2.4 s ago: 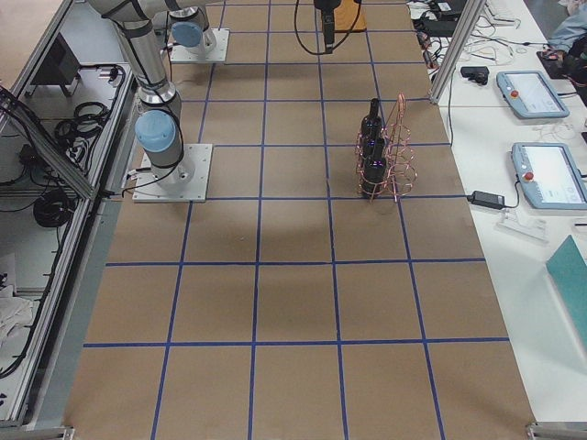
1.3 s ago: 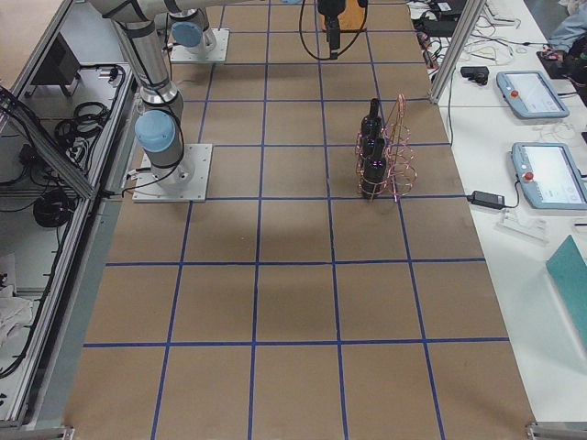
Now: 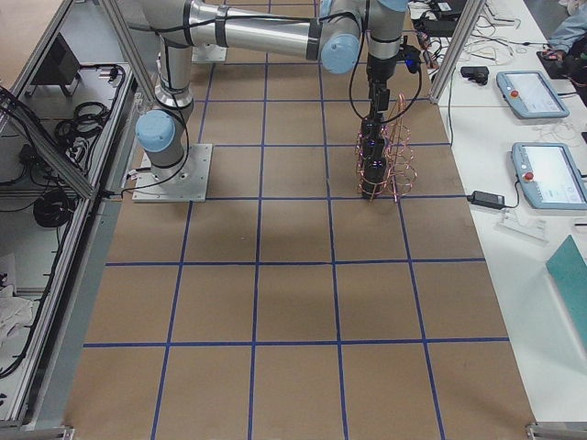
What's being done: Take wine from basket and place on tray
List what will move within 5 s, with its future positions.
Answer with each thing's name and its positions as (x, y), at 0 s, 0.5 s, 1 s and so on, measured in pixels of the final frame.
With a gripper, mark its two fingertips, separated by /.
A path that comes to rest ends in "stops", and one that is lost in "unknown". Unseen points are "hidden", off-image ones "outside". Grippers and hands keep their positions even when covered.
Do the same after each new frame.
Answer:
dark wine bottle: (372, 151) (372, 151) (372, 150) (372, 149) (359, 135) (345, 120) (330, 105) (314, 91) (299, 78) (293, 71) (292, 70)
robot's right gripper: (373, 103)/(379, 122) (374, 116)/(378, 133) (374, 123)/(377, 132) (376, 121)/(378, 128) (380, 97)/(382, 104) (355, 77)/(356, 84) (334, 70)/(334, 76) (317, 53)/(315, 59) (298, 43)/(296, 48) (294, 43)/(291, 48) (292, 42)/(289, 47)

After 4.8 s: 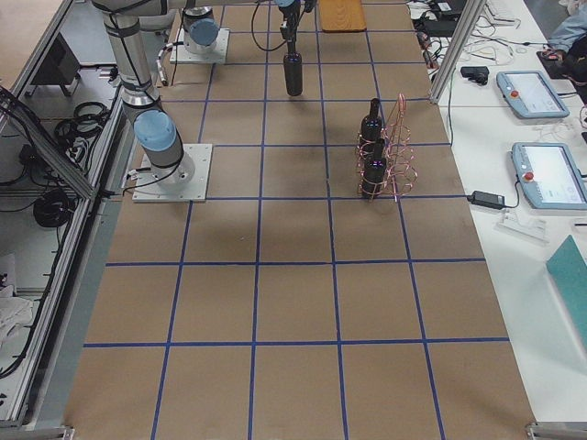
robot's left gripper: outside outside outside outside outside outside outside outside outside (293, 7)/(292, 19) (288, 22)/(286, 35)
robot's right gripper: (293, 42)/(290, 47) (291, 42)/(288, 47) (286, 42)/(284, 47) (284, 42)/(282, 47) (285, 40)/(281, 48) (288, 33)/(281, 46) (300, 32)/(297, 47) (310, 41)/(308, 57) (319, 38)/(318, 55) (327, 38)/(328, 54) (331, 36)/(333, 53)

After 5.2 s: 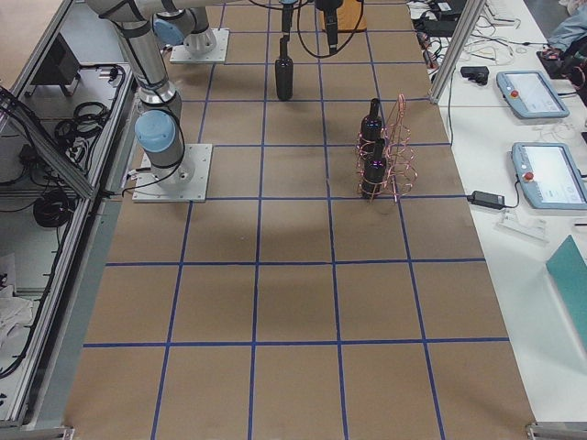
dark wine bottle: (284, 74) (284, 74) (287, 71) (291, 68) (295, 63) (310, 40) (326, 16) (338, 0) (341, 0) stops
robot's left gripper: (289, 27)/(287, 40) (289, 41)/(286, 54) (287, 47)/(285, 55) (289, 47)/(288, 51) (296, 39)/(295, 43) (318, 9)/(317, 13) outside outside outside outside outside

